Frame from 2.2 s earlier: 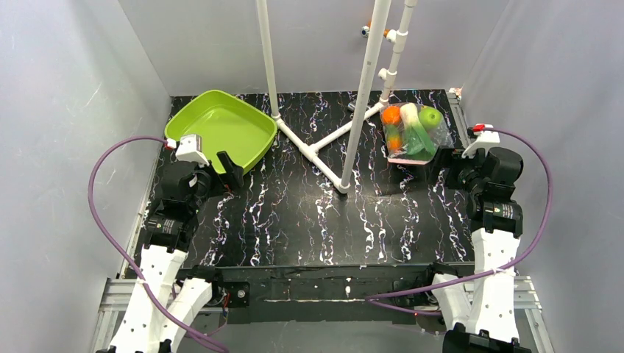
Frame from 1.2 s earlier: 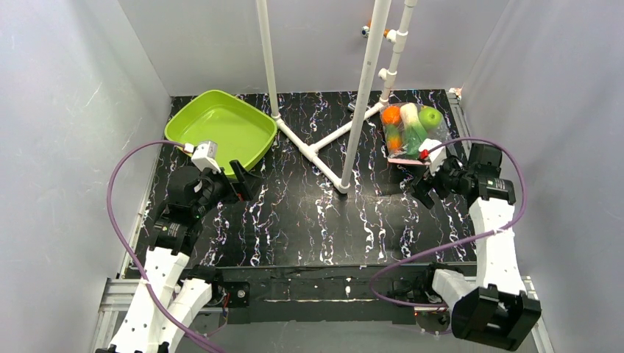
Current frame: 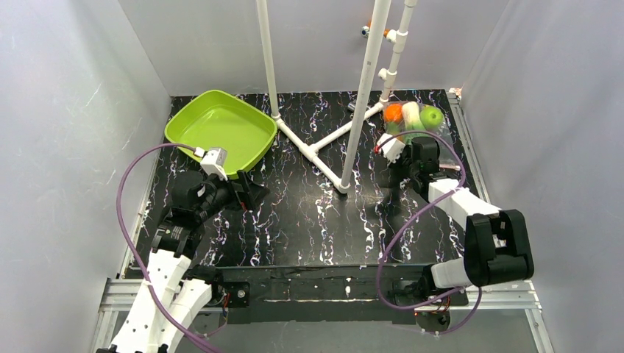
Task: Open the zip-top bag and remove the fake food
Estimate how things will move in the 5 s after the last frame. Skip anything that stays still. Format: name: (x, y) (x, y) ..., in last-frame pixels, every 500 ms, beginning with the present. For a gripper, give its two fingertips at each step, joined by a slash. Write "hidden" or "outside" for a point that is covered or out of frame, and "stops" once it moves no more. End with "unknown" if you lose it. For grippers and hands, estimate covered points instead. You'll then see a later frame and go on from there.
clear zip-top bag of fake food: (417, 136) (410, 157) (403, 178) (397, 197) (395, 201) (393, 204) (392, 208) (392, 209) (392, 209) (381, 215) (372, 218)
fake green and white leafy vegetable: (416, 131) (411, 151) (406, 172) (400, 191) (397, 196) (395, 198) (387, 200) (385, 201) (385, 202) (378, 209) (373, 214)
robot's left gripper: (247, 188)/(270, 188) (270, 198)/(287, 211) (287, 212)/(302, 228) (293, 217)/(308, 236) (299, 217)/(312, 239) (312, 222)/(322, 250) (327, 225)/(334, 257) (366, 217)/(370, 252) (375, 211)/(379, 236) (370, 225)/(370, 227) (349, 202)/(350, 202)
robot's right gripper: (407, 159)/(407, 159) (411, 188)/(411, 188) (406, 218)/(406, 218) (403, 224)/(403, 224) (402, 227)/(402, 227) (398, 230)/(398, 230) (393, 232)/(393, 232) (385, 232)/(385, 232) (384, 233)/(384, 233) (386, 237)/(386, 226) (390, 247)/(393, 222)

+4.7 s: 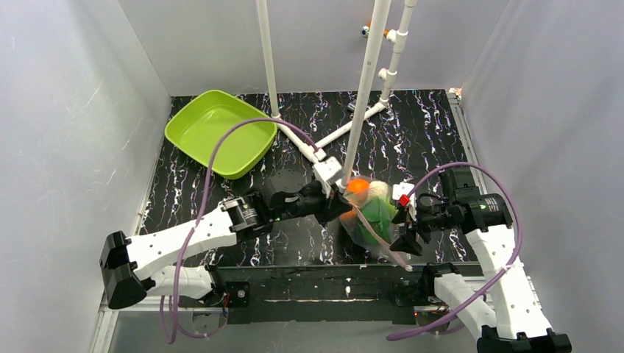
clear zip-top bag of fake food: (374, 218) (371, 218) (368, 216) (369, 215) (361, 215) (361, 212) (360, 206) (362, 205) (363, 205) (364, 206) (353, 203)
fake green and white leafy vegetable: (374, 214) (372, 214) (372, 211) (374, 208) (370, 207) (367, 202) (363, 195) (360, 194) (361, 195) (361, 197) (351, 193)
robot's left gripper: (353, 207)/(354, 208) (348, 196)/(349, 197) (350, 191)/(351, 192) (357, 182)/(359, 183) (344, 186)/(345, 187) (329, 197)/(341, 210) (315, 183)/(333, 209) (338, 167)/(354, 191) (354, 169)/(366, 191) (366, 185)/(366, 187) (348, 183)/(349, 184)
robot's right gripper: (390, 246)/(392, 222) (389, 248)/(391, 225) (390, 253)/(391, 226) (394, 235)/(396, 229) (398, 212)/(398, 212) (383, 199)/(383, 199) (379, 188)/(379, 188) (376, 191)/(376, 191) (375, 192)/(375, 192) (375, 193)/(375, 192) (381, 204)/(385, 179)

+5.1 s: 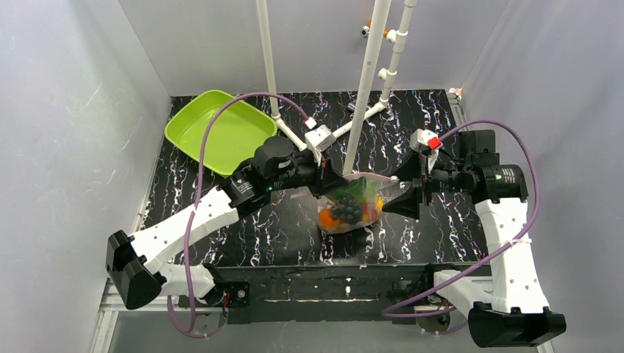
clear zip-top bag of fake food: (350, 203) (348, 202) (349, 202) (352, 202) (361, 202) (370, 203) (368, 204) stops
fake green and white leafy vegetable: (348, 192) (346, 191) (347, 191) (351, 192) (356, 192) (361, 192) (356, 194) stops
robot's left gripper: (349, 182)/(350, 183) (346, 183)/(347, 184) (347, 184)/(347, 185) (345, 185)/(346, 186) (335, 172)/(347, 190) (339, 167)/(354, 190) (367, 160)/(377, 178) (383, 166)/(388, 177) (390, 168)/(393, 174) (392, 172)/(392, 174) (385, 173)/(386, 175)
robot's right gripper: (381, 204)/(385, 178) (378, 200)/(378, 175) (373, 195)/(371, 178) (374, 181)/(374, 181) (377, 177)/(377, 177) (377, 179)/(377, 179) (375, 182)/(375, 182) stops

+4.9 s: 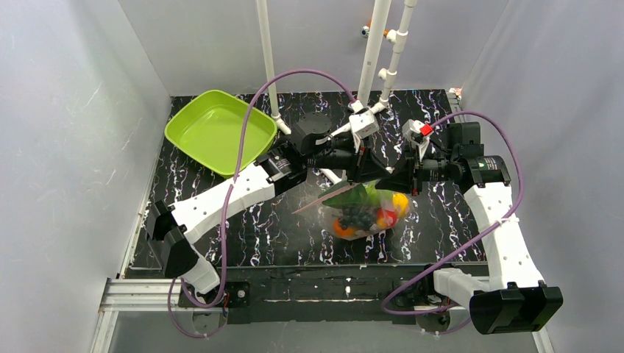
clear zip-top bag of fake food: (365, 207) (366, 207) (365, 208) (364, 209) (365, 209) (367, 208) (370, 207) (372, 205) (375, 204) (377, 203) (377, 209)
fake green and white leafy vegetable: (354, 196) (354, 196) (354, 198) (355, 200) (357, 198) (359, 196) (362, 195) (364, 194) (366, 192) (368, 191) (367, 197)
robot's left gripper: (390, 173)/(391, 175) (381, 174)/(381, 176) (367, 181)/(368, 183) (353, 191)/(354, 193) (342, 197)/(343, 199) (332, 199)/(333, 202) (324, 200)/(325, 202) (318, 200)/(319, 202) (312, 201)/(313, 204) (310, 204)/(312, 206) (303, 196)/(322, 216)
robot's right gripper: (375, 183)/(375, 183) (374, 183)/(374, 183) (377, 184)/(377, 184) (379, 185)/(379, 185) (383, 184)/(383, 184) (386, 183)/(386, 183) (388, 181)/(388, 181) (390, 180)/(390, 180) stops

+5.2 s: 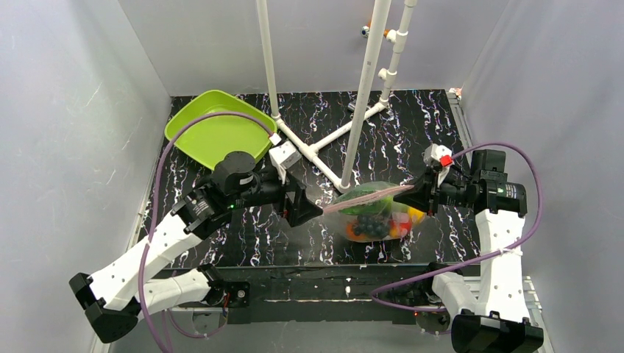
clear zip-top bag of fake food: (377, 213) (375, 216) (375, 216) (374, 216) (374, 216) (374, 216) (380, 204) (388, 188) (378, 215) (379, 214) (388, 216)
fake green and white leafy vegetable: (366, 201) (365, 206) (365, 206) (366, 207) (366, 207) (366, 208) (371, 198) (377, 184) (374, 205) stops
robot's left gripper: (307, 189)/(324, 210) (328, 202)/(340, 225) (337, 201)/(343, 210) (342, 205)/(347, 212) (344, 210)/(347, 216) (343, 210)/(344, 211) (368, 158)/(369, 159) (354, 194)/(355, 195) (351, 207)/(352, 208) (355, 205)/(356, 206) (358, 199)/(359, 200)
robot's right gripper: (394, 196)/(394, 196) (394, 201)/(394, 201) (394, 201)/(394, 201) (394, 202)/(394, 202) (394, 202)/(394, 202) (394, 202)/(394, 202) (422, 142)/(422, 142) (405, 216)/(407, 213) (398, 241)/(409, 213) (379, 220)/(388, 198) (361, 213)/(367, 199)

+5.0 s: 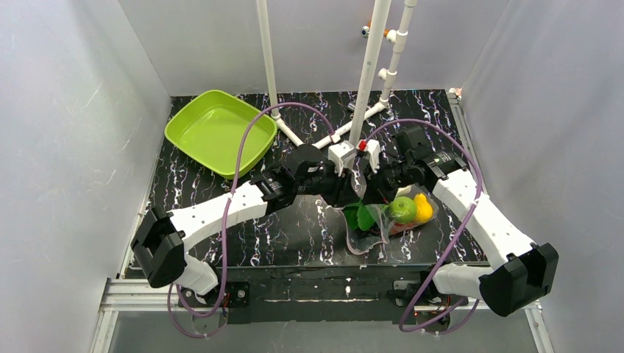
fake green and white leafy vegetable: (375, 208) (376, 210) (376, 210) (376, 210) (376, 212) (375, 213) (374, 218) (374, 226) (366, 220) (366, 219) (356, 216)
robot's left gripper: (356, 195)/(360, 200) (346, 203)/(359, 215) (348, 209)/(368, 220) (352, 211)/(366, 218) (350, 221)/(364, 226) (364, 225)/(366, 226) (371, 228)/(372, 229) (387, 229)/(388, 229) (356, 218)/(357, 219) (375, 208)/(376, 209) (346, 203)/(347, 204)

